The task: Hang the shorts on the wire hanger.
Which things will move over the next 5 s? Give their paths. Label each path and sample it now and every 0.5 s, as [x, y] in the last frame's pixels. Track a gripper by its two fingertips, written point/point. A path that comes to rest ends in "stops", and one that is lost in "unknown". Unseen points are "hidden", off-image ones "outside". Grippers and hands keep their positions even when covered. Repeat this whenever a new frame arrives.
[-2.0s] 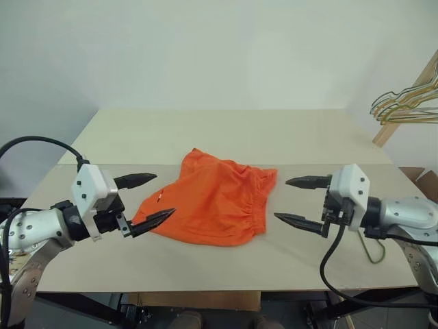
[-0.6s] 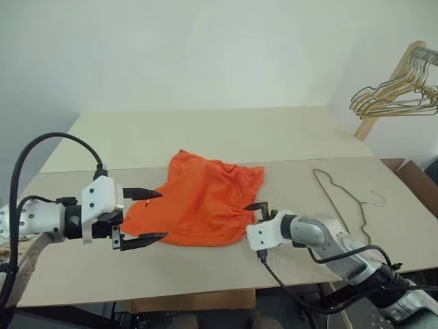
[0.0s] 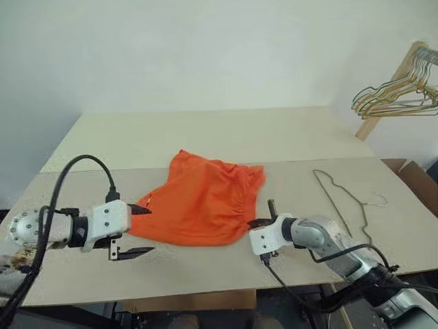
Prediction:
orange shorts: [201, 202] [206, 204] [208, 201] [209, 203] [208, 211] [226, 97] [237, 92] [211, 169] [203, 213] [209, 233] [208, 236]
green wire hanger: [348, 204] [350, 205] [349, 205] [347, 205] [344, 205] [344, 200] [333, 194] [317, 190] [324, 194] [331, 198] [329, 197]
left gripper: [152, 212]/[155, 247] [147, 219]/[149, 247] [148, 221]/[148, 230] [148, 215]/[148, 220] [146, 210]/[146, 214] [168, 36]/[169, 39] [179, 36]/[180, 40] [152, 189]/[151, 193] [153, 281]/[154, 288] [143, 280]/[136, 300] [182, 168]/[186, 188]
right gripper: [247, 223]/[248, 228] [255, 227]/[256, 233] [259, 227]/[261, 233] [263, 219]/[264, 226] [267, 208]/[268, 215] [289, 68]/[289, 73] [300, 100]/[299, 105] [269, 171]/[269, 176] [270, 214]/[273, 220] [294, 235]/[298, 251] [351, 199]/[335, 212]

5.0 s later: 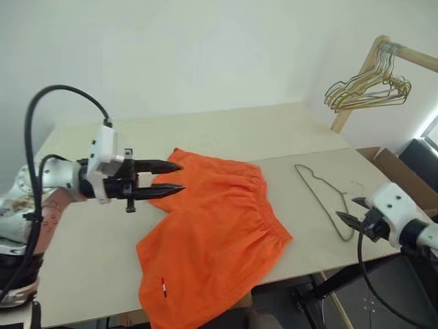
orange shorts: [208, 236] [211, 233] [211, 233] [211, 233] [205, 234] [196, 236] [192, 238] [192, 239] [195, 238] [201, 237] [207, 236]
green wire hanger: [329, 197] [334, 192] [357, 185] [348, 163] [288, 123] [260, 135] [257, 135] [257, 143] [254, 153] [244, 166] [246, 168]
left gripper: [182, 168]/[186, 188] [209, 167]/[213, 185] [208, 172]/[211, 191] [207, 158]/[211, 177] [208, 113]/[212, 130] [220, 142]/[223, 173] [216, 164]/[218, 176] [214, 171]/[215, 176] [210, 176]/[211, 180] [199, 180]/[199, 184] [199, 182]/[200, 186]
right gripper: [351, 199]/[335, 212] [355, 206]/[346, 224] [352, 215]/[351, 218] [347, 195]/[346, 199] [331, 137]/[331, 141] [306, 134]/[305, 138] [303, 132]/[302, 137] [300, 137]/[299, 148] [294, 145]/[290, 168] [285, 154]/[279, 184] [281, 175]/[278, 203]

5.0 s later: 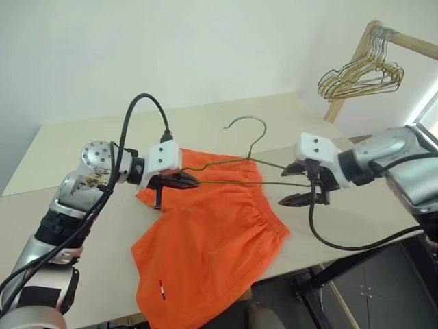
green wire hanger: [246, 168] [249, 168] [250, 177] [301, 194] [318, 215] [321, 220] [326, 227] [329, 228] [318, 230] [306, 224] [290, 212]
left gripper: [199, 182]/[200, 186] [201, 180]/[201, 184] [205, 178]/[202, 196] [196, 160]/[197, 192] [210, 172]/[211, 207] [207, 173]/[210, 208] [205, 175]/[207, 210] [205, 176]/[207, 212] [204, 176]/[206, 213] [199, 177]/[201, 214] [196, 174]/[198, 210]
right gripper: [281, 175]/[278, 203] [282, 189]/[281, 193] [285, 206]/[284, 210] [309, 243]/[309, 246] [322, 265]/[322, 267] [325, 271]/[325, 274] [330, 281]/[330, 283] [335, 282]/[335, 284] [325, 282]/[325, 285] [312, 272]/[312, 274] [294, 254]/[294, 256]

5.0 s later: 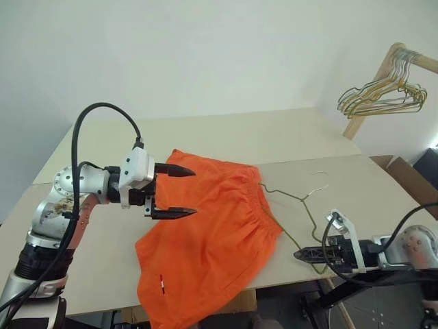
orange shorts: [206, 234] [207, 234] [205, 234] [192, 247] [192, 242] [192, 236] [189, 239] [185, 242] [185, 239] [187, 231] [188, 229]
green wire hanger: [290, 212] [283, 206] [276, 205] [277, 234] [268, 216] [259, 197] [253, 198] [247, 199] [248, 191] [251, 179] [234, 174]
left gripper: [196, 174]/[198, 210] [196, 174]/[198, 210] [194, 176]/[195, 213] [195, 180]/[196, 217] [196, 182]/[196, 219] [196, 182]/[196, 221] [196, 182]/[196, 221] [196, 182]/[196, 221] [199, 179]/[198, 217] [205, 170]/[204, 207] [204, 148]/[200, 185]
right gripper: [294, 254]/[294, 256] [284, 243]/[284, 246] [274, 239]/[274, 241] [285, 279]/[285, 282] [273, 254]/[273, 257] [260, 228]/[260, 231] [256, 229]/[256, 232] [252, 231]/[253, 233] [252, 224]/[253, 226] [255, 215]/[255, 218] [253, 207]/[252, 210]

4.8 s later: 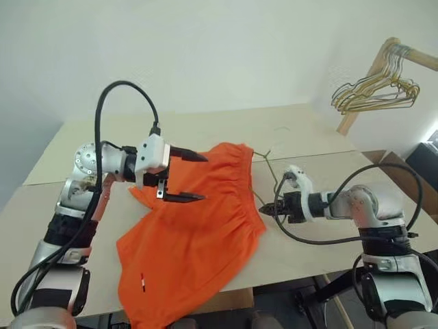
orange shorts: [192, 228] [182, 231] [180, 233] [181, 233] [181, 234] [181, 234] stops
green wire hanger: [252, 169] [207, 180] [199, 184] [201, 186] [201, 183] [201, 179] [201, 176] [198, 175] [195, 178] [197, 177] [199, 175]
left gripper: [209, 160]/[207, 197] [198, 129]/[191, 166] [189, 151]/[177, 184] [180, 171]/[166, 204] [182, 172]/[170, 207] [187, 173]/[181, 198] [188, 177]/[189, 184] [188, 179]/[189, 183] [187, 181]/[188, 185] [186, 172]/[185, 189] [186, 161]/[183, 195]
right gripper: [259, 208]/[259, 211] [243, 205]/[243, 208] [242, 204]/[241, 208] [243, 202]/[243, 206] [245, 198]/[244, 202] [245, 197]/[244, 201] [244, 197]/[243, 202] [244, 191]/[240, 205] [244, 192]/[236, 213] [243, 195]/[237, 210] [242, 198]/[240, 204]

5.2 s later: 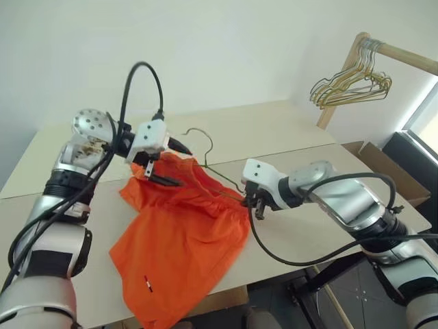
orange shorts: [179, 232] [178, 232] [178, 233] [178, 233] [179, 232] [177, 231] [175, 231] [188, 234] [200, 234] [206, 234] [212, 234]
green wire hanger: [199, 174] [201, 176] [202, 177] [203, 177] [206, 170] [207, 160] [204, 161] [193, 174] [191, 187] [196, 189] [208, 184]
left gripper: [193, 154]/[184, 184] [187, 159]/[182, 180] [182, 173]/[181, 182] [181, 178]/[181, 182] [181, 177]/[182, 180] [184, 170]/[185, 174] [180, 171]/[181, 175] [171, 182]/[171, 186] [165, 191]/[165, 194] [169, 193]/[169, 197] [183, 187]/[184, 191]
right gripper: [242, 199]/[241, 204] [245, 199]/[243, 203] [247, 196]/[245, 201] [259, 188]/[253, 201] [289, 182]/[273, 203] [257, 206]/[242, 219] [237, 211]/[234, 216] [253, 208]/[251, 211] [263, 203]/[262, 206] [267, 198]/[264, 204] [270, 187]/[256, 210]

